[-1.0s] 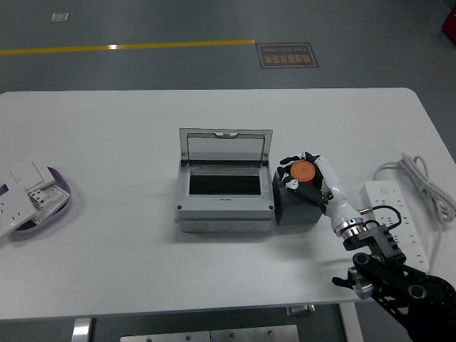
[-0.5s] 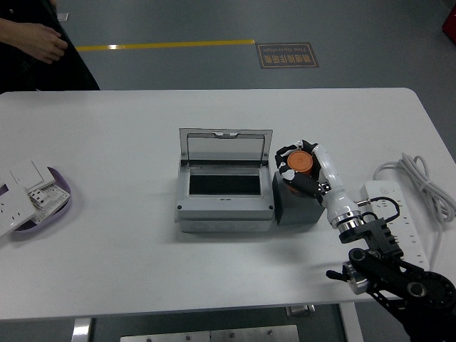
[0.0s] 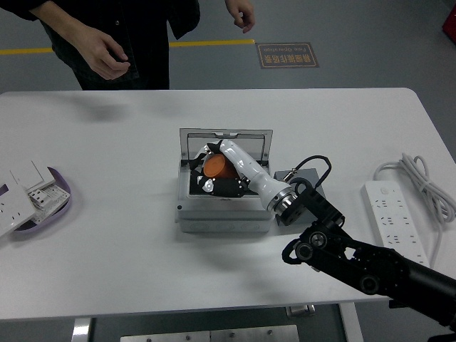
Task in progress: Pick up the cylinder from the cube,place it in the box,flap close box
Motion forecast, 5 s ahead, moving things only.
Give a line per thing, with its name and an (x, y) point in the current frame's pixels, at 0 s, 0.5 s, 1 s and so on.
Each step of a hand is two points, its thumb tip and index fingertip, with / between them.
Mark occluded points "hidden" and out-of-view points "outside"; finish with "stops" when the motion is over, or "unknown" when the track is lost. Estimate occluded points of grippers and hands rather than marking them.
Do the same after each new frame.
orange cylinder: (222, 168) (229, 182) (229, 175) (224, 178) (222, 179) (222, 179) (222, 179) (222, 179) hidden hidden hidden
translucent hinged box lid: (226, 146) (226, 146) (225, 145) (225, 144) (224, 143) (223, 143) (225, 155) (227, 170) stops
black and white robot hand: (197, 178)/(192, 162) (211, 192)/(207, 170) (207, 187)/(207, 164) (197, 177)/(203, 157) (183, 131)/(188, 113) (202, 128)/(207, 114) (213, 164)/(216, 147) (222, 174)/(224, 155) (266, 133)/(267, 119) (313, 108)/(313, 93) (333, 113)/(341, 90)
human hand on the left: (127, 58)/(130, 65) (180, 112)/(174, 138) (196, 126)/(178, 157) (198, 128)/(179, 160) (197, 127)/(179, 161) (198, 127)/(179, 161) (199, 130)/(180, 162) (184, 118)/(170, 149) (162, 97)/(155, 127) outside outside
human hand on the right: (240, 25)/(244, 31) (252, 107)/(276, 130) (248, 125)/(270, 155) (245, 128)/(270, 159) (244, 127)/(271, 161) (244, 126)/(271, 161) (245, 129)/(273, 159) (243, 124)/(265, 143) (239, 109)/(252, 122) outside outside

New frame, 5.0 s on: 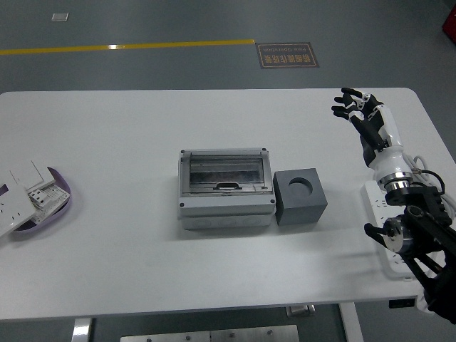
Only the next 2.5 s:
black and white robot hand: (333, 113)/(341, 90) (332, 120)/(340, 96) (333, 112)/(336, 92) (320, 116)/(328, 97) (346, 96)/(325, 102) (362, 91)/(326, 103)

